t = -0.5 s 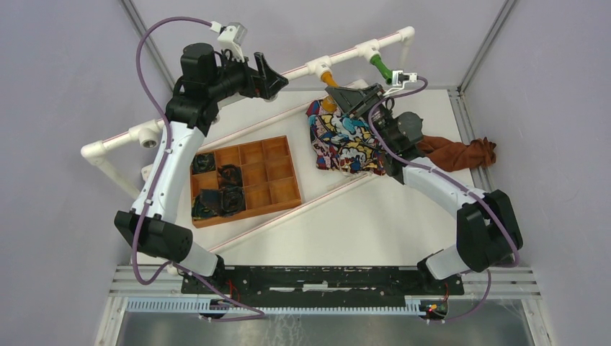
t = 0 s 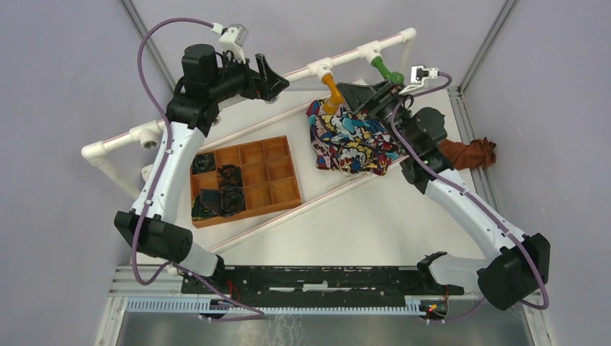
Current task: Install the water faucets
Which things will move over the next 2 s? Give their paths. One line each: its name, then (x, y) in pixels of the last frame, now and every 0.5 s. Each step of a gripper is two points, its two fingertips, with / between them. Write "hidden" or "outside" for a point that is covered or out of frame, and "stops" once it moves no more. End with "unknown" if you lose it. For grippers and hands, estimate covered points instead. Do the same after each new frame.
robot's left gripper: (267, 78)/(288, 83) (267, 79)/(289, 83) (267, 78)/(288, 82) (266, 77)/(288, 81) (249, 43)/(276, 44)
robot's right gripper: (340, 83)/(354, 86) (331, 97)/(341, 97) (332, 95)/(338, 96) (329, 90)/(340, 98) (365, 98)/(392, 101)

